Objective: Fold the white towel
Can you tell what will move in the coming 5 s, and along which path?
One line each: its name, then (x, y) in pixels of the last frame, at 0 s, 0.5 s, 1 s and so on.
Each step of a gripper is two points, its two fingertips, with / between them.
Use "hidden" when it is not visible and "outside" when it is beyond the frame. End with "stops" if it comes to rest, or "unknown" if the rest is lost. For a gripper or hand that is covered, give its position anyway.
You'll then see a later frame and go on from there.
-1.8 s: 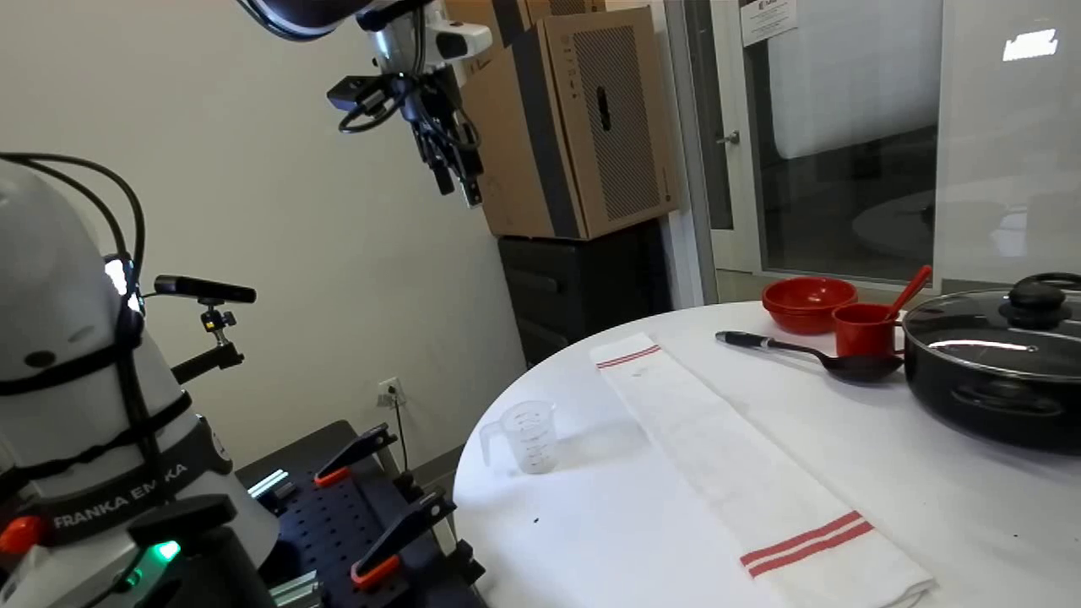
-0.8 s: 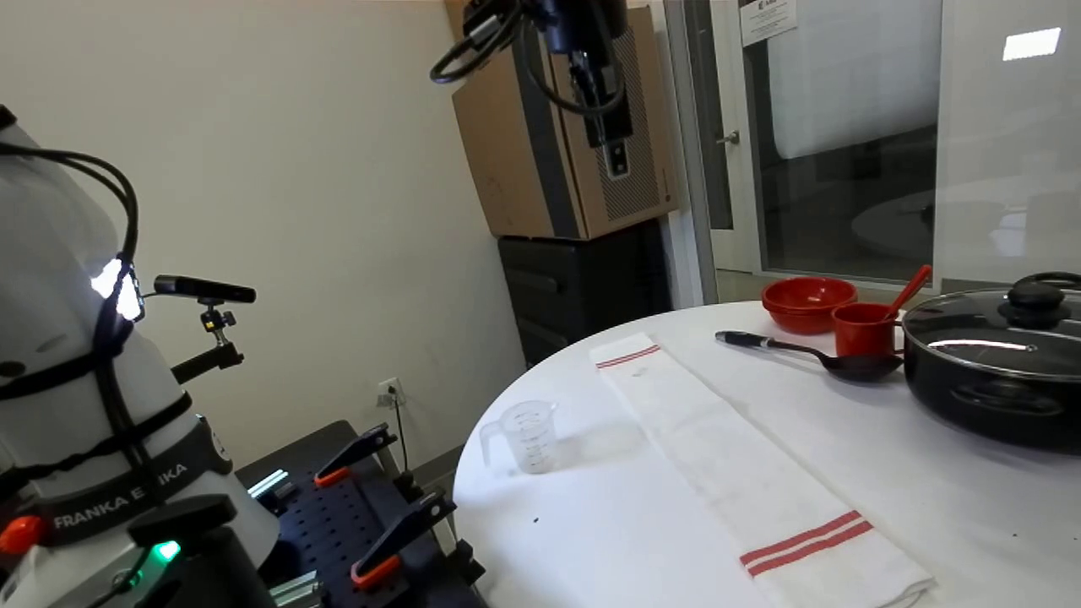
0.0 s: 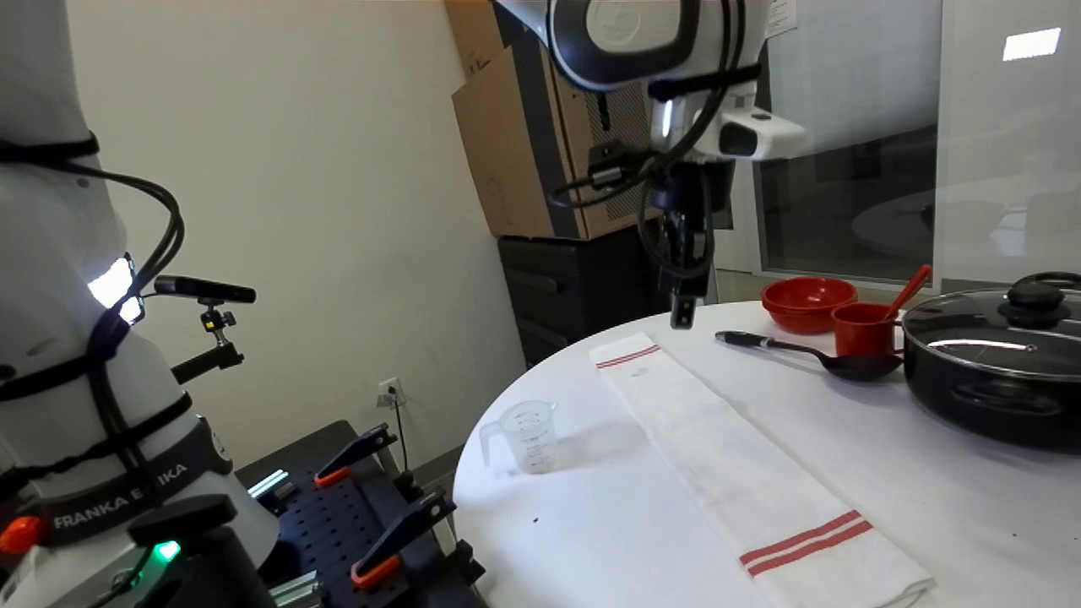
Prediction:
gripper: (682, 324)/(669, 292) (683, 416)/(660, 386) (694, 415)/(666, 388) (715, 432)/(682, 410) (805, 474)/(752, 438) (852, 514)/(789, 475) (904, 586)/(815, 529) (905, 591)/(813, 537) outside/(802, 540) outside/(808, 551) (867, 604)/(824, 563)

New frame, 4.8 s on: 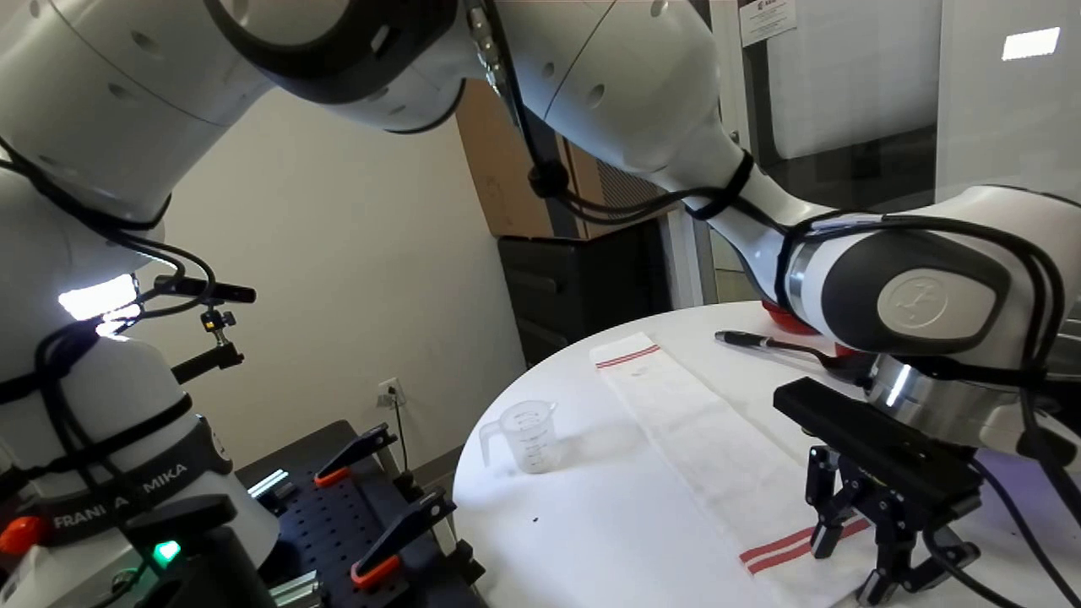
white towel with red stripes: (747, 475) (747, 475) (746, 474) (742, 470) (735, 464) (732, 456) (742, 443) (759, 441) (797, 442) (783, 404) (723, 388)
gripper: (869, 606)/(821, 560) outside/(815, 555) outside/(809, 554) (843, 594)/(815, 564) (805, 563)/(801, 558) (823, 530)/(820, 525) (852, 468)/(848, 463) (894, 433)/(890, 427) (910, 412)/(905, 406) (790, 293)/(786, 290) (658, 271)/(656, 271)

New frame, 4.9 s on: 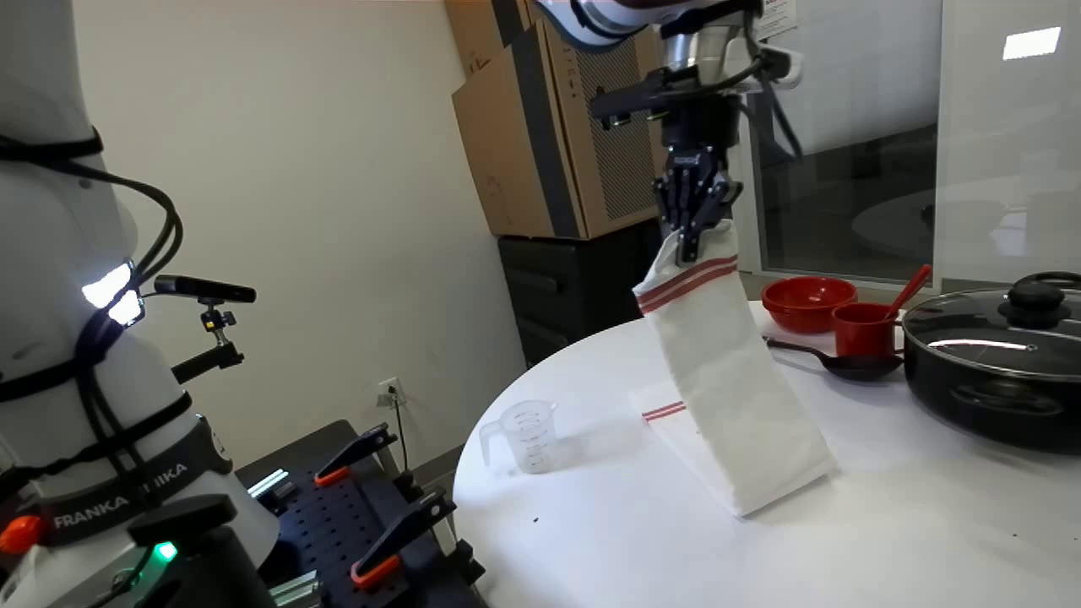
white towel with red stripes: (731, 387) (700, 390) (673, 392) (682, 383) (694, 373) (697, 369) (689, 364) (680, 360) (679, 361) (686, 368) (703, 373)
gripper: (687, 268)/(684, 267) (617, 288)/(615, 288) (613, 298)/(612, 297) (629, 281)/(628, 279) (650, 265)/(649, 262) (655, 255)/(654, 252) (640, 258)/(640, 256) (632, 251)/(631, 250) (651, 272)/(650, 270) (660, 287)/(660, 285) (697, 309)/(696, 307)

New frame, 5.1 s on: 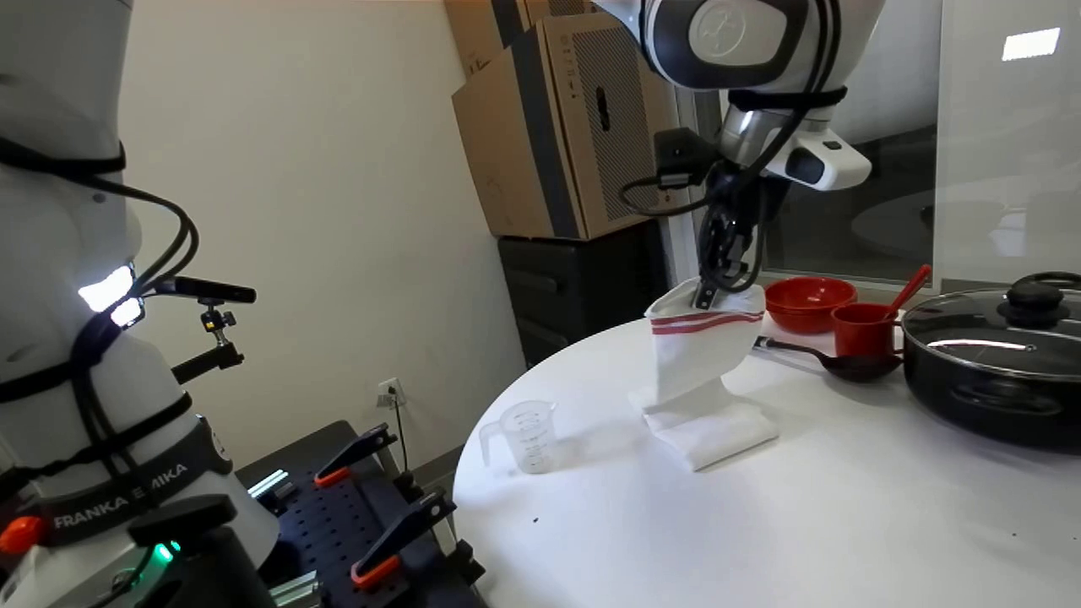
white towel with red stripes: (706, 373) (717, 392) (714, 395) (699, 381) (686, 377) (689, 384) (694, 388) stops
gripper: (700, 312)/(700, 310) (715, 350)/(714, 347) (710, 366)/(709, 364) (670, 314)/(668, 314) (650, 310)/(648, 310) (660, 325)/(659, 325) (665, 334)/(665, 334) (658, 326)/(658, 327) (654, 337)/(655, 338) stops

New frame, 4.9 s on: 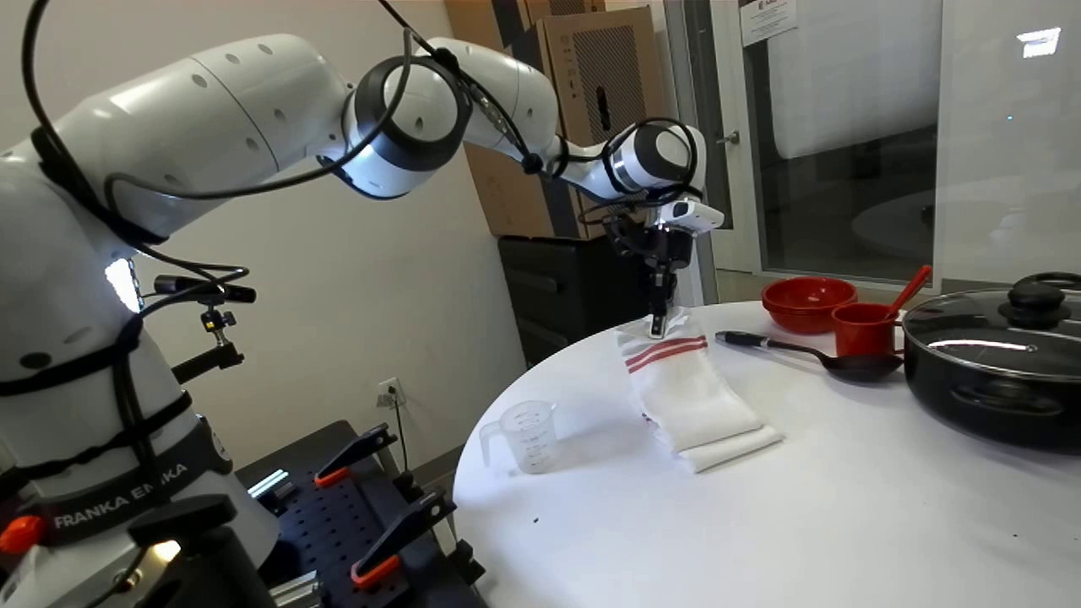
white towel with red stripes: (692, 393) (696, 400) (699, 405) (703, 411) (708, 416) (709, 424) stops
gripper: (657, 339)/(658, 339) (661, 349)/(661, 350) (665, 364)/(664, 364) (683, 369)/(682, 369) (705, 384)/(704, 384) (705, 409)/(704, 409) (724, 431)/(714, 429) (760, 430)/(731, 423) (751, 401)/(719, 394) (688, 358)/(663, 352) (651, 358)/(630, 350)

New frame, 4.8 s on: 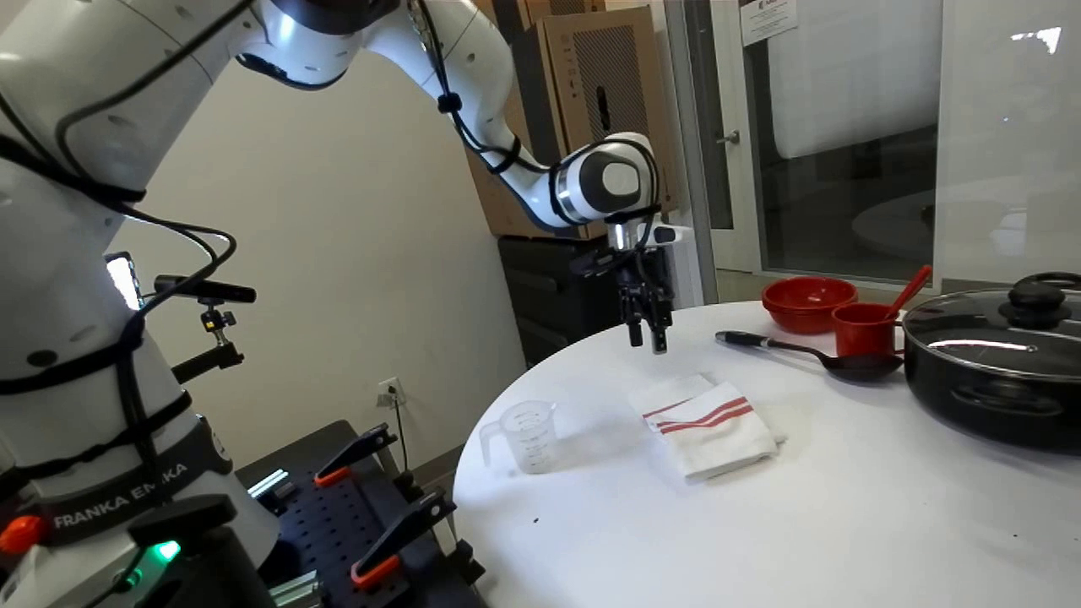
gripper: (660, 353)/(638, 346) (644, 364)/(624, 357) (648, 369)/(629, 362) (653, 375)/(632, 371) (657, 386)/(637, 383) (661, 393)/(651, 391) (660, 394)/(659, 394) (667, 384)/(665, 384) (665, 378)/(664, 377) (661, 391)/(659, 390) (682, 405)/(681, 403)

